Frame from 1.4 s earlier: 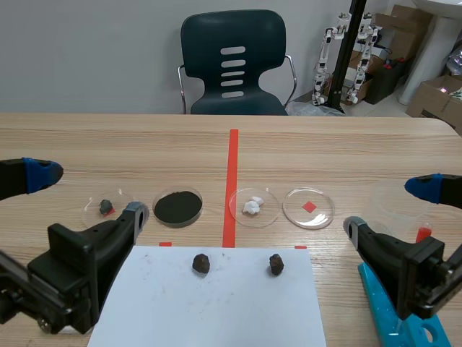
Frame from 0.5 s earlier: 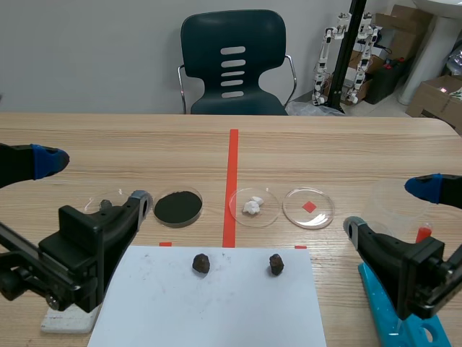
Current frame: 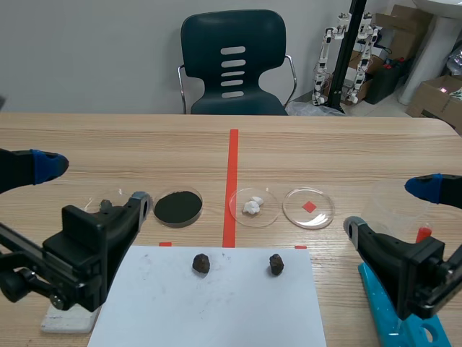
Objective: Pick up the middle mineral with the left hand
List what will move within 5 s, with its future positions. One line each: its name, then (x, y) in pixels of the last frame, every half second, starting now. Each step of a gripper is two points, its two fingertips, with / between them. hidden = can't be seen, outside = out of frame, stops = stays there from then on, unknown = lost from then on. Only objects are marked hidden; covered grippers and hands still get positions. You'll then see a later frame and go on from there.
robot's left gripper: (63, 167)/(135, 196) (117, 232)/(180, 247) (172, 248)/(232, 244) (187, 242)/(243, 239) (178, 255)/(234, 252) (172, 261)/(226, 258) (183, 260)/(216, 259) (194, 261)/(205, 260) (198, 255)/(204, 255) (198, 257)/(203, 256) (196, 251)/(201, 251)

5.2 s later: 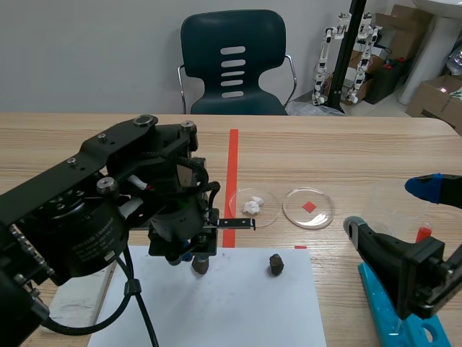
dark brown mineral: (200, 265) (200, 265) (200, 265) (200, 265) (200, 266) (200, 266) (199, 267) (196, 267) hidden hidden (79, 194)
robot's left gripper: (194, 254)/(199, 254) (195, 254)/(200, 254) (171, 269)/(217, 267) (175, 270)/(221, 267) (178, 265)/(223, 262) (189, 258)/(212, 256) (193, 263)/(206, 262) (190, 261)/(202, 261) (151, 222)/(163, 220) (107, 177)/(121, 178) (69, 198)/(87, 205)

